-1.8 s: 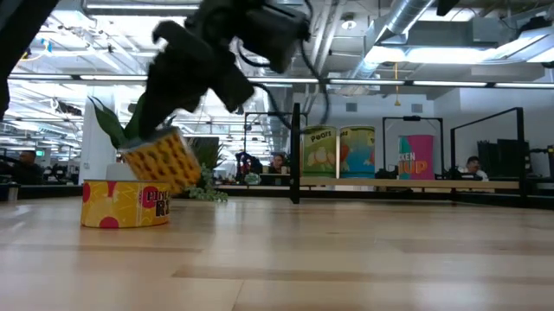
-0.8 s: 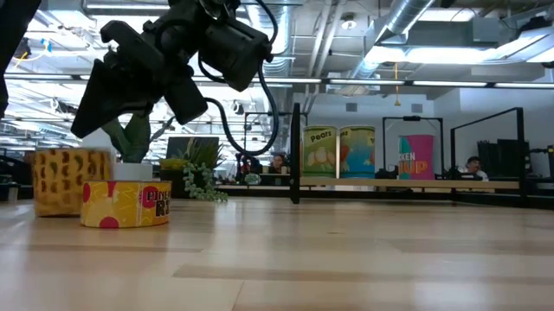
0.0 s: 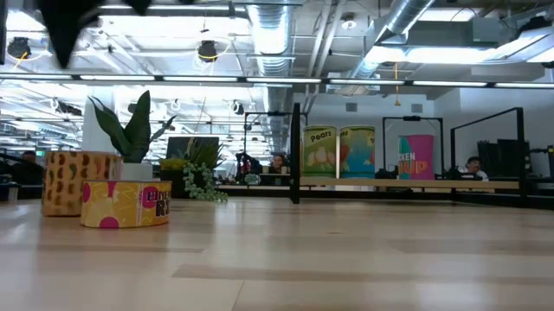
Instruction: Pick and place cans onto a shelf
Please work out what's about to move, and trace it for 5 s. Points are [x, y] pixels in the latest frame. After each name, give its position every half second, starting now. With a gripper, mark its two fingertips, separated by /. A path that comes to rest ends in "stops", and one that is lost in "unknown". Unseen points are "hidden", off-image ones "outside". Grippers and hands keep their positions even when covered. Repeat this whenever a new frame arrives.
yellow spicy black beans can: [81, 184] [85, 185] [215, 187] [243, 187] stops
short yellow pineapple rings can: [126, 204] [126, 204] [126, 204] [164, 203] [213, 202] [258, 201] [304, 201] [313, 200] stops
robot's left gripper: [66, 69]/[64, 68] [2, 166]/[2, 166] [203, 171]/[203, 171] [81, 146]/[81, 146] [122, 221]/[122, 221] [233, 167]/[233, 167] [120, 140]/[120, 140] [123, 107]/[123, 107] [133, 104]/[133, 104] [119, 100]/[119, 100] [116, 100]/[116, 100]
robot's right gripper: outside/[454, 3] outside outside outside outside outside [549, 37]/[546, 39] outside [431, 92]/[433, 94] [410, 128]/[416, 131] [404, 142]/[410, 145]

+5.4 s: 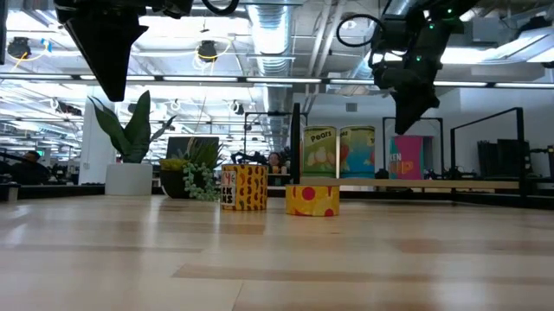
robot's left gripper: [116, 100]/[116, 100] [116, 100]/[116, 100] [116, 100]/[116, 100] [116, 100]/[116, 100] [116, 100]/[116, 100] [117, 100]/[117, 100] [151, 95]/[151, 95] [152, 96]/[152, 96] [147, 97]/[147, 97] stops
robot's right gripper: [395, 132]/[397, 133] [398, 134]/[399, 134] [398, 142]/[398, 143] [391, 138]/[391, 138] [390, 138]/[391, 138] [392, 106]/[392, 106] [518, 42]/[517, 43] outside outside outside [545, 155]/[545, 155]

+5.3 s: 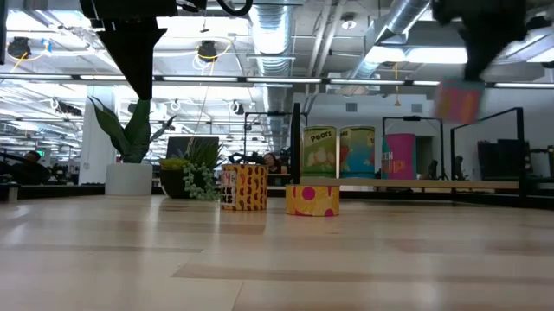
small teal can with pink and orange label: [459, 102] [424, 103] [412, 128] [415, 161] [413, 162] [415, 165] stops
robot's left gripper: [145, 97]/[145, 97] [150, 96]/[150, 96] [150, 96]/[150, 96] [144, 98]/[144, 98] [145, 98]/[145, 98] [144, 98]/[144, 98] [144, 98]/[144, 98] [152, 97]/[152, 97] [197, 114]/[196, 116] [236, 124]/[227, 126] [240, 141]/[228, 143]
robot's right gripper: [470, 87]/[470, 87] [420, 66]/[420, 66] [405, 123]/[405, 123] [414, 148]/[414, 148] [414, 151]/[414, 151] [410, 156]/[412, 155] [416, 147]/[418, 146] [406, 86]/[409, 89] outside outside outside

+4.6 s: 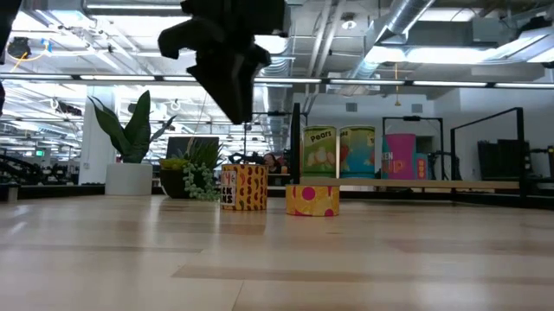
yellow spicy black beans can: [244, 187] [244, 187] [244, 187] [323, 189] [341, 189] stops
short yellow pineapple rings can: [313, 200] [313, 200] [313, 200] [313, 200] [313, 200] [404, 201] [420, 201] [436, 201] [446, 201] stops
robot's left gripper: [247, 122]/[236, 124] [237, 144]/[226, 148] [219, 150]/[210, 154] [294, 144]/[297, 145] [247, 154]/[248, 156] [351, 177]/[357, 177] [229, 176]/[228, 180] [162, 151]/[156, 158] [152, 72]/[146, 74] [134, 72]/[131, 72] [133, 90]/[131, 89]
robot's right gripper: outside outside outside outside outside outside outside [393, 56]/[389, 61] [346, 143]/[339, 144] [338, 162]/[332, 158] [348, 189]/[342, 182]

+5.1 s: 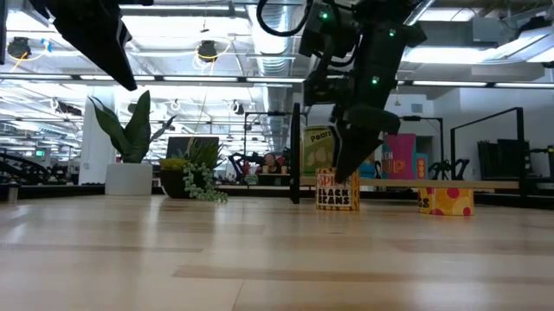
yellow spicy black beans can: [338, 189] [385, 158] [433, 126] [466, 111] [443, 152] [437, 159] [436, 164] stops
robot's left gripper: [134, 90]/[133, 89] [141, 87]/[140, 87] [143, 86]/[142, 86] [152, 81]/[152, 81] stops
robot's right gripper: [348, 189]/[343, 183] [353, 178]/[352, 178] [424, 76]/[424, 76] [465, 100]/[465, 100] [438, 140]/[438, 140] [430, 148]/[431, 148] [428, 147]/[429, 146] [404, 113]/[406, 113] [371, 120]/[374, 121] [365, 130]/[368, 131] [382, 142]/[385, 142]

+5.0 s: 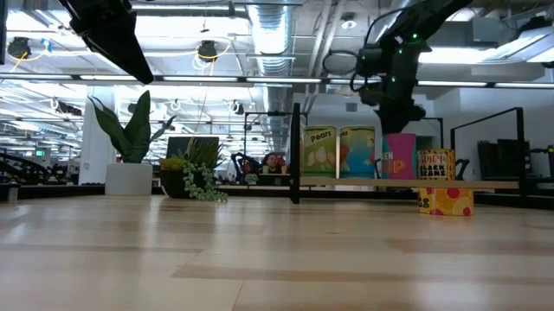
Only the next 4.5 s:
robot's right gripper: [382, 142]/[385, 142] [383, 156]/[386, 156] [391, 157]/[394, 157] [375, 125]/[377, 126] [414, 26]/[413, 33] [470, 96]/[468, 98] [441, 152]/[437, 154] [462, 195]/[447, 192] [447, 204]/[443, 199] [442, 211]/[445, 206]

